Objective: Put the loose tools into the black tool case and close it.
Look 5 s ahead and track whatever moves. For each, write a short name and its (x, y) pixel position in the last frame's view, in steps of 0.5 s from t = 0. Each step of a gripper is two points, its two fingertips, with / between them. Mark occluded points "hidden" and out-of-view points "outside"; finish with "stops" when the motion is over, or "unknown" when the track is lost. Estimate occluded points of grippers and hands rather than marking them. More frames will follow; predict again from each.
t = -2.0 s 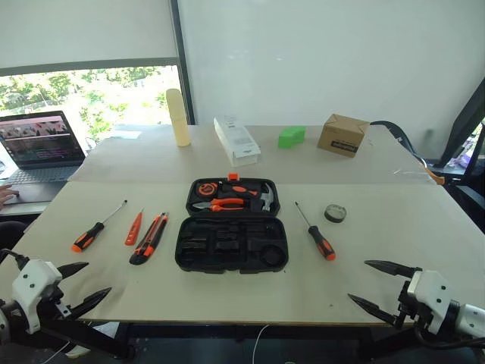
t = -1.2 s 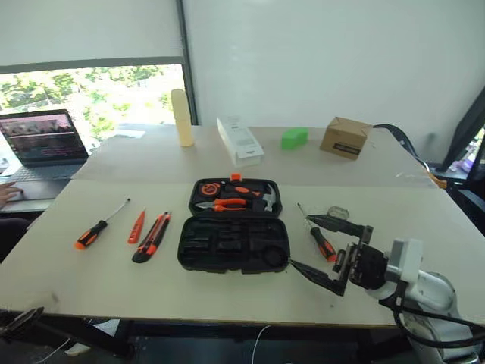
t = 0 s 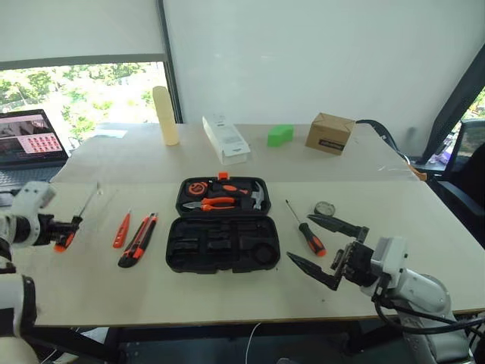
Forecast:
black and orange screwdriver: (75, 221) (139, 205) (200, 213) (213, 217) (214, 221) (213, 224) stops
left gripper: (79, 224)/(76, 230) (141, 206)/(137, 211) (198, 209)/(195, 216) (218, 207)/(213, 216) (229, 201)/(223, 213) (224, 196)/(217, 210) (214, 217)/(211, 221) (214, 220)/(211, 224) (193, 225)/(193, 239) (168, 232)/(171, 257) (155, 237)/(160, 270)
right gripper: (306, 216)/(286, 252) (320, 217)/(298, 252) (331, 216)/(305, 249) (333, 219)/(307, 251) (335, 223)/(308, 255) (336, 225)/(309, 257) (334, 223)/(307, 254) (333, 219)/(306, 251) (337, 222)/(312, 249) (341, 227)/(318, 247) (327, 231)/(308, 243)

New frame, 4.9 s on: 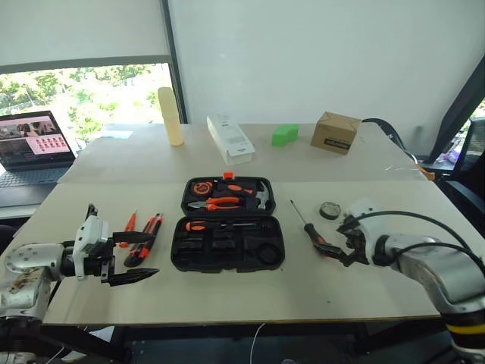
black and orange screwdriver: (216, 225) (213, 225) (211, 225) (209, 225) (209, 225) (205, 226) (203, 226) (203, 227) (206, 227) (209, 226) (210, 226)
black and orange screwdriver: (311, 231) (282, 230) (253, 230) (234, 229) (237, 230) (235, 232) (233, 233) (233, 233) (235, 232) stops
orange voltage tester pen: (129, 231) (126, 231) (122, 231) (120, 231) (119, 232) (117, 233) (115, 233) (114, 234) (118, 234) (121, 233) (121, 232)
orange and black utility knife: (145, 240) (142, 241) (138, 242) (136, 243) (136, 243) (133, 244) (131, 245) (130, 245) (134, 244) stops
black tool case: (227, 225) (225, 225) (223, 225) (221, 225) (221, 225) (217, 226) (216, 226) (215, 226) (218, 226) stops
left gripper: (155, 237)/(160, 270) (154, 239)/(160, 271) (152, 241)/(161, 273) (152, 245)/(161, 276) (151, 245)/(161, 276) (151, 241)/(161, 271) (150, 241)/(161, 270) (135, 246)/(149, 273) (57, 269)/(85, 285) (74, 236)/(103, 242) (118, 226)/(128, 231)
right gripper: (335, 231)/(314, 244) (297, 229)/(284, 240) (260, 227)/(254, 235) (235, 225)/(233, 231) (235, 224)/(234, 231) (236, 217)/(236, 227) (230, 223)/(230, 230) (225, 223)/(224, 228) (268, 222)/(261, 245) (289, 209)/(279, 248) (265, 199)/(257, 238)

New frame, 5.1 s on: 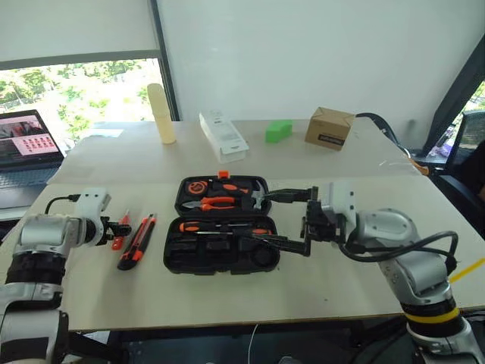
orange voltage tester pen: (121, 231) (161, 231) (212, 231) (209, 233) (207, 235) (202, 237) (204, 238) (202, 239) (196, 241) (203, 240) (194, 243)
roll of black tape: hidden hidden (327, 208) (324, 207) (325, 208) (324, 207) (326, 208) (324, 208) (319, 207) (325, 210) (317, 206)
left gripper: (127, 225)/(132, 231) (162, 226)/(162, 233) (206, 226)/(204, 236) (209, 227)/(207, 239) (211, 227)/(209, 240) (211, 224)/(209, 235) (197, 232)/(196, 237) (191, 228)/(190, 235) (152, 212)/(161, 227) (123, 221)/(144, 234) (139, 240)/(149, 245)
right gripper: (259, 197)/(251, 235) (274, 208)/(265, 245) (293, 221)/(283, 257) (293, 220)/(281, 255) (292, 218)/(280, 253) (291, 216)/(279, 252) (289, 217)/(277, 251) (289, 218)/(276, 251) (290, 215)/(278, 250) (285, 218)/(273, 255) (283, 214)/(271, 252)

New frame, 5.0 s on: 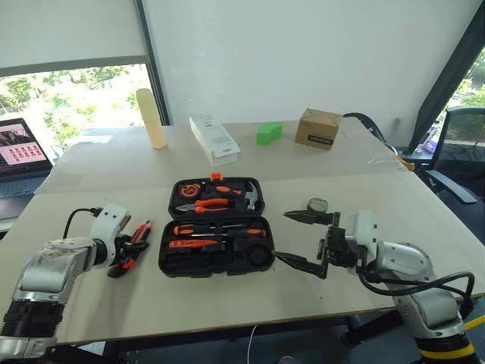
orange and black utility knife: (130, 249) (164, 218) (206, 253) (206, 254) (205, 259) (208, 259) (209, 260) (211, 261) (206, 262) (204, 262) (203, 262)
roll of black tape: (317, 206) (323, 208) (318, 206) (320, 207) (318, 206) (321, 207) (321, 209) (324, 210) (320, 207) (319, 203) (302, 212)
left gripper: (139, 240)/(149, 245) (171, 206)/(177, 221) (211, 244)/(211, 262) (211, 245)/(211, 263) (214, 224)/(211, 229) (208, 249)/(206, 253) (208, 251)/(205, 256) (201, 246)/(203, 258) (173, 227)/(183, 250) (166, 225)/(179, 250) (164, 227)/(177, 255)
right gripper: (283, 214)/(271, 252) (290, 213)/(277, 249) (292, 213)/(277, 249) (292, 213)/(277, 249) (292, 214)/(278, 250) (293, 216)/(279, 253) (294, 217)/(280, 253) (343, 240)/(323, 268) (346, 236)/(332, 259) (321, 210)/(316, 229) (295, 211)/(293, 227)

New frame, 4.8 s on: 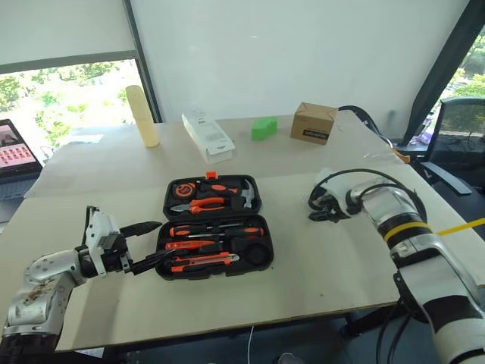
black and orange screwdriver: (199, 229) (203, 228) (204, 227) (205, 227) (205, 227) (202, 228) (203, 232) (204, 237) (204, 240) (201, 240) (195, 241)
black and orange screwdriver: (230, 233) (233, 232) (233, 232) (235, 232) (235, 232) (231, 232) (233, 236) (235, 242) (235, 246) (232, 246) (227, 246)
orange voltage tester pen: (190, 244) (194, 243) (195, 243) (196, 243) (196, 243) (192, 243) (194, 247) (194, 254) (193, 257) (190, 257) (184, 260)
orange and black utility knife: (202, 262) (204, 261) (204, 260) (205, 259) (205, 259) (202, 260) (205, 265) (204, 273) (203, 277) (200, 277) (196, 279)
roll of black tape: (318, 202) (278, 228) (252, 249) (261, 248) (260, 253) (257, 253) (260, 257) (261, 265) (261, 270) (259, 269) (255, 270)
black tool case: (214, 227) (216, 227) (217, 226) (218, 226) (218, 226) (215, 227) (217, 230) (218, 236) (217, 240) (215, 240) (209, 241)
left gripper: (162, 223)/(177, 249) (166, 233)/(177, 264) (168, 243)/(177, 276) (169, 243)/(177, 278) (143, 224)/(157, 244) (152, 240)/(156, 243) (158, 248)/(161, 252) (158, 259)/(161, 265) (157, 251)/(160, 257) (167, 219)/(168, 223) (175, 208)/(174, 213)
right gripper: (310, 200)/(308, 217) (272, 226)/(270, 243) (248, 247)/(246, 264) (255, 244)/(255, 262) (280, 237)/(278, 247) (286, 223)/(285, 226) (277, 233)/(276, 237) (276, 247)/(275, 251) (280, 239)/(273, 246) (272, 212)/(263, 221) (252, 210)/(252, 215)

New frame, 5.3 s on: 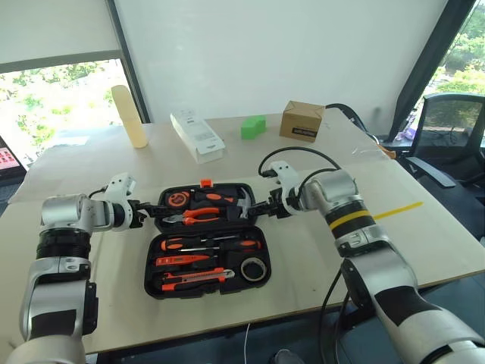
black and orange screwdriver: (225, 246) (226, 246) (227, 248) (230, 257) hidden hidden hidden hidden hidden hidden hidden
roll of black tape: (253, 269) (254, 269) (254, 271) (259, 284) (268, 287) hidden hidden hidden hidden hidden hidden
black tool case: (207, 241) (208, 241) (208, 240) (211, 244) (219, 261) (223, 270) (222, 270) (217, 259) (213, 247) stops
left gripper: (174, 209)/(173, 213) (164, 209)/(163, 214) (157, 211)/(157, 216) (151, 218)/(155, 227) (153, 237)/(158, 264) (142, 249)/(152, 278) (156, 231)/(159, 242) (182, 234)/(182, 238) (180, 235)/(181, 240) (215, 227)/(215, 230) (218, 231)/(218, 234)
right gripper: (246, 209)/(246, 214) (248, 208)/(248, 213) (254, 208)/(254, 213) (270, 218)/(269, 225) (279, 221)/(277, 242) (293, 241)/(290, 265) (289, 303)/(288, 307) (250, 278)/(249, 281) (259, 253)/(259, 256) (261, 272)/(260, 275) (249, 261)/(249, 264)

